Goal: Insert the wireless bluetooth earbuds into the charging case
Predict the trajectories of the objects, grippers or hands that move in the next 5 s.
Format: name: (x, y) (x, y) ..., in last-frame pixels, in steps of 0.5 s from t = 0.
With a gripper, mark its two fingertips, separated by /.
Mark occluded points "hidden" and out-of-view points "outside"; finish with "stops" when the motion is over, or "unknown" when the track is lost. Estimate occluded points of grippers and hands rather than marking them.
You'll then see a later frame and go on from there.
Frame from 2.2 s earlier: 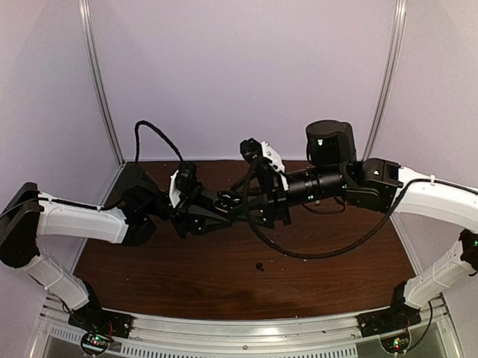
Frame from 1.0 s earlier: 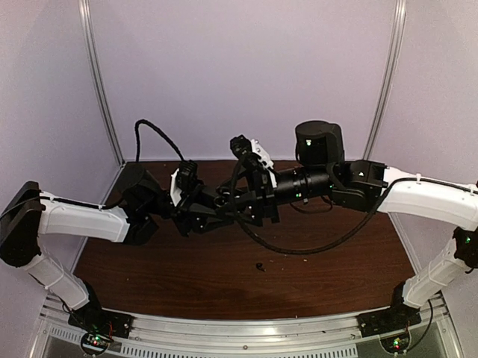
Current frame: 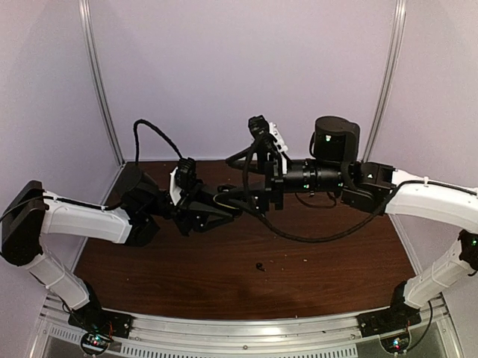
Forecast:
black charging case: (226, 198) (226, 202) (224, 208) (225, 210) (229, 207) (231, 207) (229, 206) (231, 204) (234, 205) (238, 204) (239, 206)
left gripper: (234, 219)/(227, 196) (230, 222)/(226, 200) (226, 228)/(225, 206) (226, 230)/(225, 207) (230, 227)/(228, 206) (232, 227)/(229, 205) (231, 226)/(228, 204) (232, 224)/(229, 202) (236, 223)/(233, 202) (241, 222)/(237, 202) (242, 224)/(238, 203)
right gripper: (216, 198)/(226, 160) (237, 207)/(240, 166) (245, 215)/(246, 173) (243, 216)/(244, 175) (242, 217)/(243, 176) (243, 216)/(246, 173) (241, 213)/(246, 170) (240, 210)/(246, 169) (238, 210)/(245, 171) stops

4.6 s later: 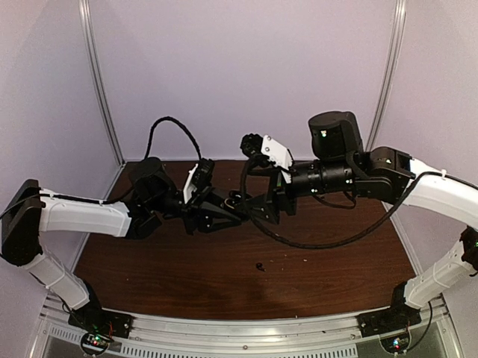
black charging case: (239, 204) (239, 206) (237, 204) (229, 186) (223, 173) (228, 189) (228, 191) (226, 189) (225, 187) (215, 182) (199, 178)
left gripper: (242, 222)/(238, 201) (242, 224)/(238, 203) (241, 223)/(237, 202) (234, 204)/(229, 188) (230, 190)/(225, 179) (234, 206)/(229, 193) (234, 208)/(229, 195) (232, 205)/(228, 193) (231, 204)/(227, 191) (223, 199)/(217, 186) (209, 194)/(202, 183)
right gripper: (235, 208)/(245, 172) (235, 208)/(242, 172) (237, 207)/(242, 169) (246, 199)/(251, 157) (248, 192)/(252, 158) (240, 187)/(242, 168) (235, 186)/(236, 175) (232, 185)/(232, 181) (232, 189)/(232, 184) (243, 191)/(246, 174) (257, 219)/(263, 198)

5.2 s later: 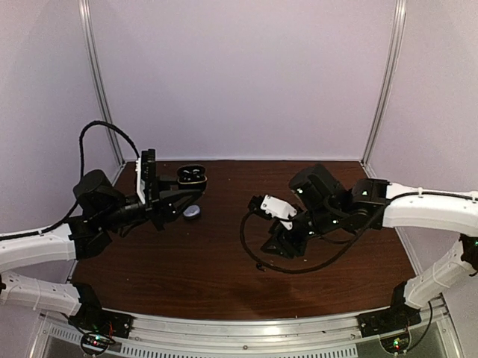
black earbud: (260, 267) (260, 267) hidden hidden hidden (247, 219) (227, 196) (206, 172) (196, 170) hidden hidden
right gripper: (261, 248)/(268, 232) (258, 270)/(253, 262) (261, 272)/(254, 266) (259, 264)/(254, 260) (253, 242)/(251, 238) (247, 220)/(247, 216) (227, 197)/(227, 193) (206, 174)/(206, 169) (193, 174)/(193, 170) (189, 180)/(189, 175) (187, 184)/(187, 178)

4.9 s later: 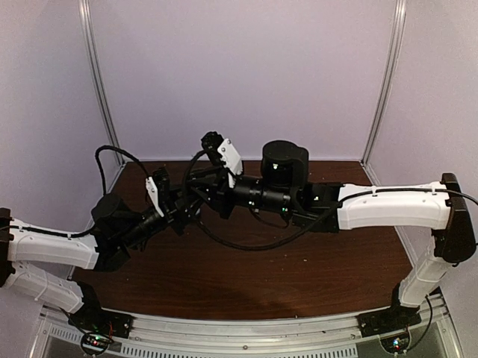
black charging case: (197, 183) (195, 183) (189, 182) (188, 186) (189, 186) (189, 187) (189, 187) (193, 191) (199, 195) (218, 195) (227, 201)
black earbud: hidden (260, 279) (285, 283) (291, 284) (291, 284) (291, 284) (288, 285) (279, 258) (269, 222) (251, 185) (237, 184)
left gripper: (208, 195)/(199, 187) (206, 194)/(197, 187) (201, 194)/(192, 187) (199, 198)/(190, 190) (199, 198)/(191, 191) (199, 199)/(191, 192) (199, 199)/(191, 192) (203, 203)/(195, 195) (209, 207)/(202, 199) (225, 209)/(220, 199) (234, 215)/(229, 204)
right gripper: (187, 183)/(187, 178) (200, 182)/(202, 171) (239, 175)/(250, 157) (288, 265)/(290, 259) (290, 285)/(293, 277) (289, 287)/(290, 282) (286, 286)/(288, 283) (278, 259)/(279, 255) (269, 222)/(269, 219) (252, 184)/(253, 180) (237, 182)/(239, 178)

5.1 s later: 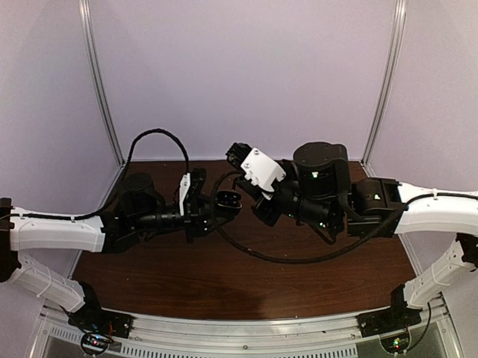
black charging case: (229, 202) (228, 204) hidden hidden (214, 196) (206, 198) hidden hidden hidden (185, 195) (184, 196)
black earbud: (235, 184) hidden hidden hidden hidden hidden hidden hidden (234, 248) stops
left gripper: (235, 216)/(230, 205) (235, 216)/(230, 205) (235, 216)/(230, 205) (233, 213)/(228, 202) (221, 208)/(216, 198) (213, 211)/(207, 201) (215, 229)/(208, 219) (208, 246)/(204, 233) (203, 228)/(197, 217) (194, 204)/(185, 196) (193, 205)/(184, 197)
right gripper: (235, 182)/(237, 178) (220, 203)/(222, 199) (217, 206)/(218, 202) (217, 204)/(218, 199) (236, 189)/(247, 177) (252, 206)/(261, 197) (252, 212)/(261, 203) (251, 219)/(260, 211) (245, 223)/(252, 215) (229, 243)/(227, 235) (234, 250)/(226, 242)

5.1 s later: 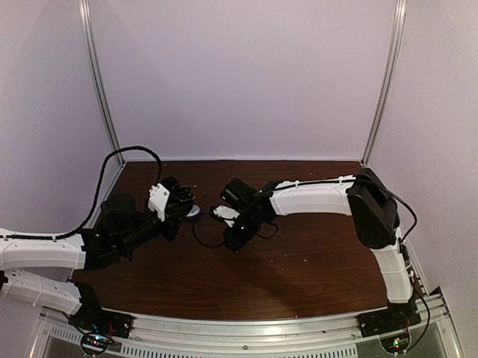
black charging case: (184, 196) (183, 195) (183, 194) (184, 195) (184, 193) (185, 189) (196, 182) (200, 186) stops
black earbud: (234, 248) (236, 249) hidden hidden hidden (238, 227) (210, 171) hidden hidden hidden hidden
left gripper: (193, 205)/(184, 198) (192, 204)/(183, 197) (192, 204)/(183, 196) (193, 204)/(184, 197) (193, 203)/(184, 196) (195, 200)/(186, 193) (206, 195)/(197, 187) (210, 198)/(201, 189) stops
right gripper: (235, 251)/(226, 243) (248, 266)/(239, 259) (273, 298)/(259, 289) (279, 303)/(267, 296) (265, 283)/(260, 278) (239, 230)/(239, 226) (209, 172)/(210, 168) (191, 184)/(191, 180) stops

